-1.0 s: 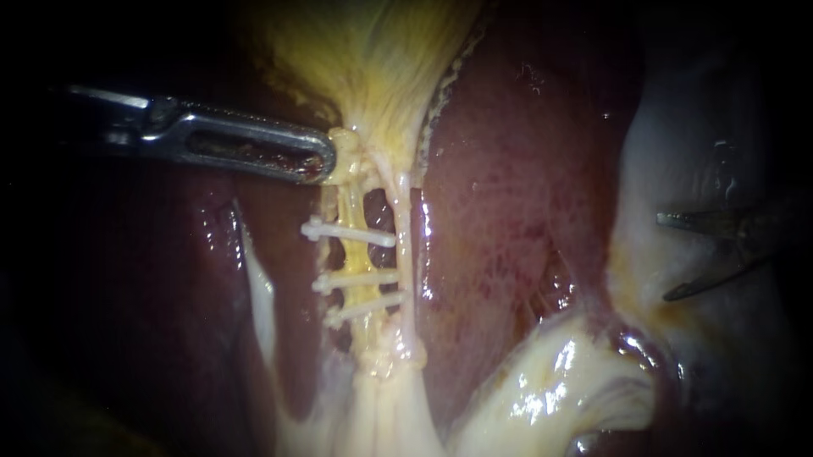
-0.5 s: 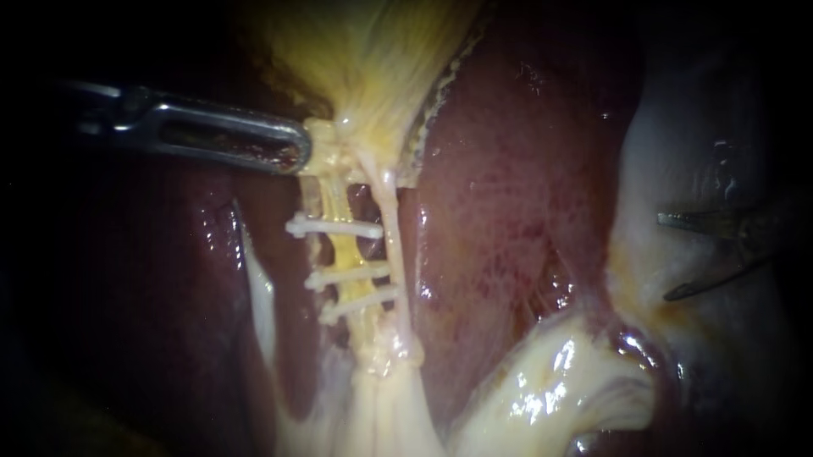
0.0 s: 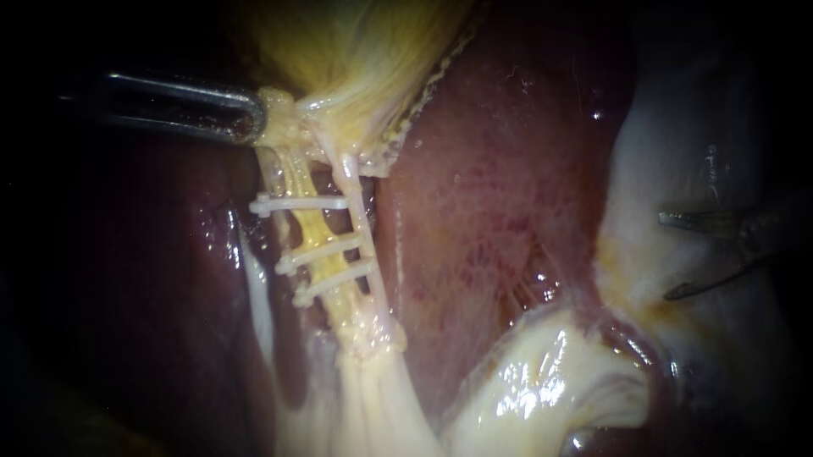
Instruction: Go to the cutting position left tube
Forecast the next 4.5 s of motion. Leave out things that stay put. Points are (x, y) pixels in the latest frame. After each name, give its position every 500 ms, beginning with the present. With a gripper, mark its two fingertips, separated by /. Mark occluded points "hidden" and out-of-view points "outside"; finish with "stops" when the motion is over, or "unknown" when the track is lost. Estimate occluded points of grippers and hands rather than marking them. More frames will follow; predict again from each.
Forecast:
left gripper: (264, 112)/(260, 128) (266, 113)/(262, 129) (267, 114)/(263, 129) (269, 114)/(265, 129) (271, 115)/(267, 130) (274, 116)/(270, 131) (276, 117)/(272, 132) stops
right gripper: (659, 218)/(664, 297) (623, 225)/(629, 305) (578, 231)/(584, 312) (498, 224)/(504, 304) (430, 212)/(436, 286) (385, 214)/(392, 283) (353, 226)/(358, 288) (347, 213)/(334, 270) (319, 225)/(296, 283) (257, 226)/(255, 273)

